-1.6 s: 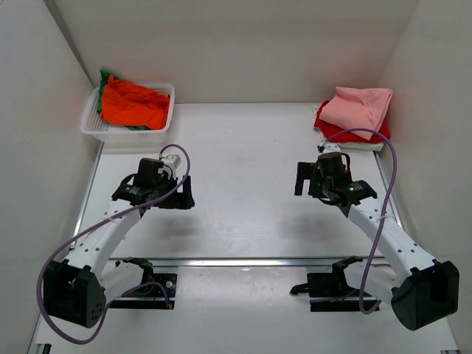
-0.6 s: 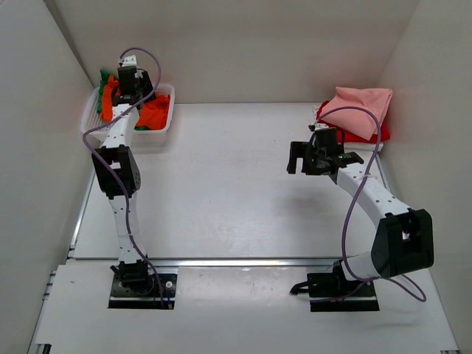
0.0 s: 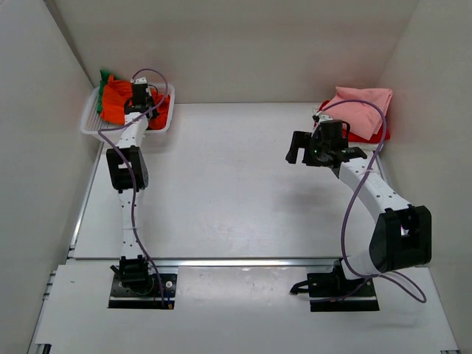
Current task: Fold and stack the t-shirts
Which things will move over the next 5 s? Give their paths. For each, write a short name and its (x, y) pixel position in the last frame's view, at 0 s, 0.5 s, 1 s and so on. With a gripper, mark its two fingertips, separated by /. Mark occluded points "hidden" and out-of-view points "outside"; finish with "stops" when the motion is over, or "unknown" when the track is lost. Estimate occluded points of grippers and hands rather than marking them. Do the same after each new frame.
orange t-shirt: (134, 105) (173, 139) (212, 174) (212, 180) (212, 173) (214, 143) (216, 158) (190, 165) (180, 176) (188, 177) (217, 151)
robot's left gripper: (152, 115)/(152, 115) (152, 90)/(152, 90) (187, 174)/(187, 174) (182, 212)/(182, 212) (178, 209)/(178, 209) (171, 131)/(171, 131) (180, 133)/(180, 133) (165, 103)/(165, 103) (184, 133)/(184, 133) (184, 139)/(184, 139) (188, 91)/(188, 91)
robot's right gripper: (286, 158)/(311, 160) (288, 163)/(313, 166) (290, 180)/(316, 182) (265, 203)/(284, 201) (238, 219)/(240, 219) (280, 136)/(282, 136) (306, 139)/(309, 139) (384, 110)/(387, 109) (257, 177)/(261, 175) (206, 164)/(218, 156) (286, 113)/(288, 112)

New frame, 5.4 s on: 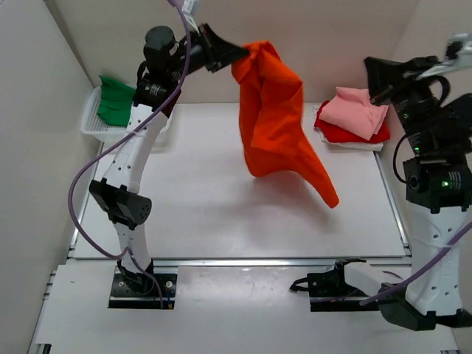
orange t-shirt: (279, 122) (243, 161) (243, 159) (243, 156) (240, 162) (236, 166) (235, 167) (234, 167) (233, 162) (243, 131) (240, 151)
robot's left gripper: (246, 50)/(246, 50) (175, 165)/(182, 159) (221, 186)/(234, 185) (237, 176)/(244, 174) (206, 183)/(206, 183) (169, 185)/(179, 180) (168, 200)/(181, 195) (170, 192)/(181, 186) (170, 166)/(170, 166) (140, 92)/(140, 92) (140, 57)/(140, 57)
robot's right gripper: (363, 57)/(366, 57) (281, 166)/(285, 166) (303, 165)/(315, 168) (304, 160)/(321, 165) (314, 174)/(316, 174) (318, 177)/(331, 181) (299, 192)/(312, 196) (280, 190)/(294, 194) (302, 182)/(304, 183) (350, 103)/(352, 104) (350, 78)/(353, 79)

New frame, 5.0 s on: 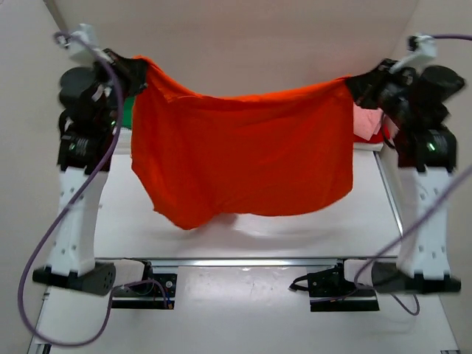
orange t-shirt: (240, 151) (236, 114) (246, 107) (247, 175) (247, 183) (247, 179) stops
robot's left gripper: (145, 58)/(145, 58) (170, 44)/(170, 44) (174, 131)/(174, 131) (186, 215)/(186, 215) (187, 189)/(187, 189) (188, 175)/(188, 175) (194, 157)/(194, 157) (195, 156)/(195, 156) (196, 157)/(196, 157) (196, 161)/(196, 161) (196, 161)/(196, 161)
robot's right gripper: (346, 79)/(348, 80) (313, 67)/(315, 67) (331, 135)/(333, 136) (313, 224)/(314, 225) (316, 224)/(318, 225) (318, 216)/(319, 218) (316, 205)/(327, 213) (309, 208)/(319, 215) (321, 206)/(332, 204) (314, 212)/(325, 205) (309, 215)/(320, 208)

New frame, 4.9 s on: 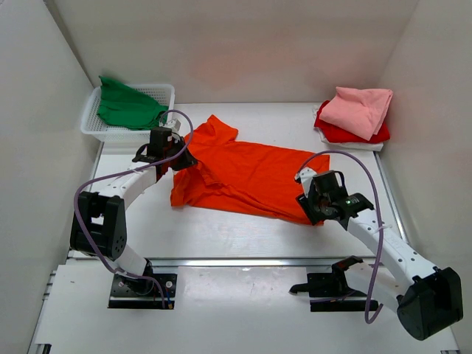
orange t-shirt: (249, 177) (249, 177) (249, 177) (249, 177) (249, 177) (249, 176) (245, 174) (239, 172) (229, 172) (225, 196) (240, 131)
robot's left gripper: (196, 161)/(196, 161) (195, 161)/(195, 161) (194, 159)/(194, 159) (194, 158)/(194, 158) (193, 159)/(193, 159) (190, 156)/(190, 156) (179, 160)/(179, 160) (173, 158)/(173, 158) (138, 104)/(138, 104) (154, 84)/(154, 84) (176, 63)/(176, 63)
robot's right gripper: (309, 215)/(320, 208) (315, 213)/(317, 211) (316, 212)/(320, 210) (306, 220)/(323, 208) (314, 216)/(321, 212) (316, 212)/(318, 210) (308, 219)/(310, 218) (319, 204)/(321, 203) (342, 165)/(344, 162) (331, 121)/(333, 119) (326, 90)/(328, 89)

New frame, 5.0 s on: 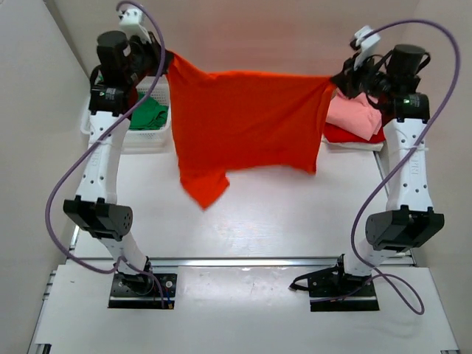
orange t-shirt: (242, 125) (248, 132) (247, 158) (245, 172) (246, 172) (246, 172) (247, 172) (248, 172) (248, 172) (248, 175) (243, 184)
robot's left gripper: (172, 52)/(172, 52) (177, 107)/(177, 107) (183, 188)/(183, 188) (183, 176)/(183, 176) (182, 170)/(182, 170) (187, 166)/(187, 166) (192, 166)/(192, 166) (181, 148)/(187, 146) (190, 181)/(195, 180) (192, 206)/(195, 205) (183, 191)/(185, 191)
robot's right gripper: (332, 78)/(333, 77) (326, 130)/(328, 129) (313, 188)/(314, 187) (310, 202)/(312, 202) (319, 202)/(320, 201) (320, 211)/(321, 211) (321, 214)/(322, 214) (326, 191)/(344, 190) (300, 191)/(313, 191) (295, 209)/(306, 211) (301, 203)/(313, 206)

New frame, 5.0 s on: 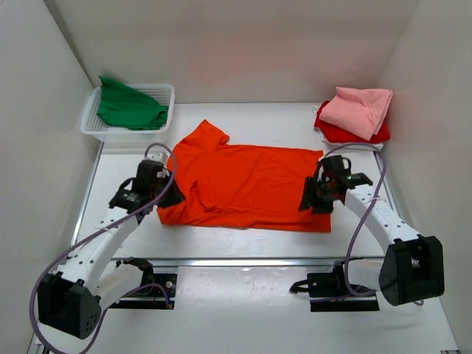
orange t-shirt: (243, 184) (243, 184) (243, 184) (243, 184) (243, 184) (243, 184) (243, 184) (243, 188) (243, 196) stops
robot's left gripper: (183, 197)/(185, 196) (197, 138)/(205, 136) (197, 109)/(210, 107) (198, 127)/(209, 125) (204, 128)/(204, 128) (209, 132)/(209, 132) (204, 125)/(204, 125) (193, 149)/(193, 149) (179, 176)/(179, 176) (174, 187)/(174, 187) (173, 188)/(173, 188)
robot's right gripper: (300, 209)/(312, 211) (302, 158)/(317, 163) (301, 152)/(316, 157) (306, 152)/(321, 157) (312, 153)/(328, 160) (313, 151)/(327, 156) (317, 154)/(319, 154) (317, 156)/(318, 157) (325, 179)/(326, 180) (321, 194)/(323, 195) (323, 197)/(325, 198)

